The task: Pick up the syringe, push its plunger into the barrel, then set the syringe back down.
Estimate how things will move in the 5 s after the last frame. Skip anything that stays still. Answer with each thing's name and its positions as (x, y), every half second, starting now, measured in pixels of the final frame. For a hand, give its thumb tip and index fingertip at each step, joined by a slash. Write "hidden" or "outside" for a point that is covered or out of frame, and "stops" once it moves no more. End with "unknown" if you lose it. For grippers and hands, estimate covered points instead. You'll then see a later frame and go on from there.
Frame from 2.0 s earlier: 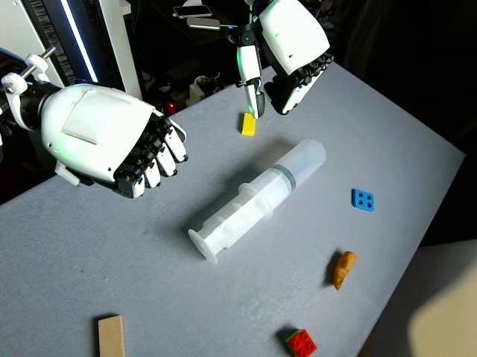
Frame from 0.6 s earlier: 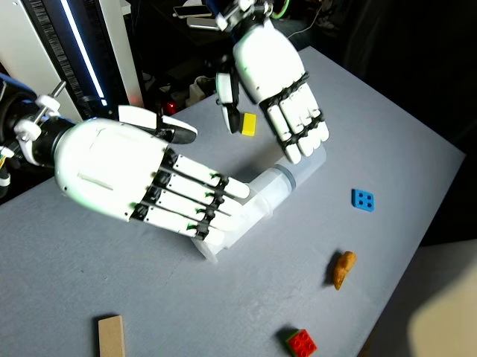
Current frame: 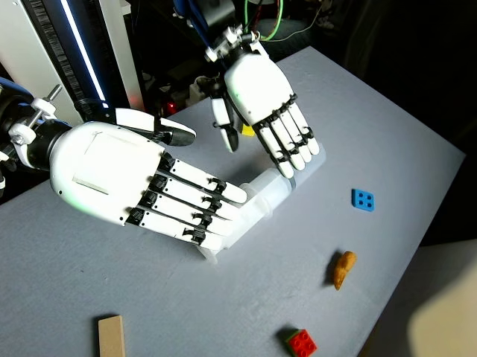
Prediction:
large translucent plastic syringe: (260, 197) (260, 197) (260, 197) (260, 197) (260, 197) (260, 197) (259, 196) (256, 191) (250, 190) (249, 193) (257, 193)
left robot hand: (195, 137)/(246, 198) (200, 147)/(244, 222) (202, 142)/(239, 233) (201, 143)/(237, 235) (200, 143)/(235, 237) (200, 143)/(235, 236) (201, 142)/(236, 235) (201, 142)/(236, 234) (201, 142)/(234, 235) (197, 141)/(220, 241) (186, 144)/(191, 253)
right robot hand: (233, 151)/(289, 176) (248, 164)/(304, 186) (241, 173)/(293, 196) (242, 179)/(293, 203) (243, 185)/(292, 209) (244, 187)/(292, 212) (245, 186)/(292, 213) (242, 183)/(285, 203) (235, 183)/(273, 203) (234, 184)/(270, 212) (248, 179)/(282, 212)

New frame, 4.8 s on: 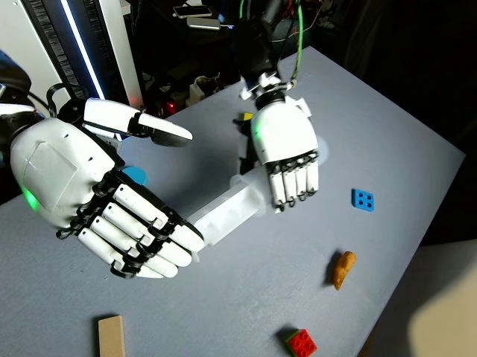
large translucent plastic syringe: (255, 193) (261, 193) (265, 191) (269, 188) (279, 183) (293, 176) (304, 171) (312, 167) (296, 173) (272, 183) (264, 192)
left robot hand: (192, 138)/(203, 245) (178, 153)/(174, 266) (191, 152)/(188, 258) (204, 151)/(202, 249) (224, 145)/(224, 240) (245, 132)/(250, 225) (266, 117)/(274, 207) (278, 104)/(292, 191) (257, 107)/(278, 200) (240, 117)/(271, 212) (238, 119)/(281, 206)
right robot hand: (245, 181)/(279, 211) (253, 177)/(287, 213) (257, 174)/(289, 211) (260, 171)/(291, 209) (266, 169)/(298, 208) (271, 167)/(304, 207) (272, 166)/(306, 206) (272, 165)/(306, 206) (258, 170)/(288, 211) (238, 182)/(263, 219) (233, 191)/(254, 223)

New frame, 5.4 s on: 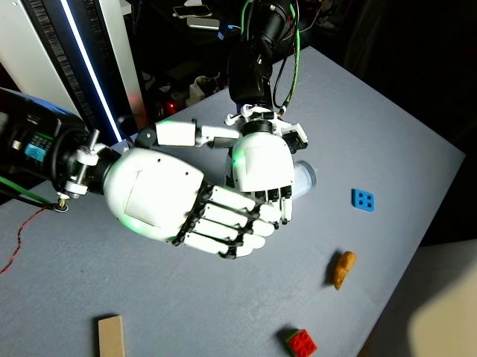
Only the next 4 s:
large translucent plastic syringe: (263, 194) (265, 196) (267, 203) (265, 205) stops
left robot hand: (239, 137)/(280, 217) (223, 140)/(271, 219) (210, 154)/(261, 221) (212, 153)/(263, 220) (211, 155)/(262, 221) (211, 168)/(245, 231) (206, 164)/(221, 200) (208, 167)/(210, 188) (210, 164)/(212, 186)
right robot hand: (233, 195)/(253, 225) (232, 196)/(253, 229) (226, 198)/(252, 243) (212, 195)/(252, 260) (212, 195)/(265, 252) (241, 177)/(299, 214) (270, 163)/(307, 171) (278, 163)/(294, 159) (271, 166)/(289, 165)

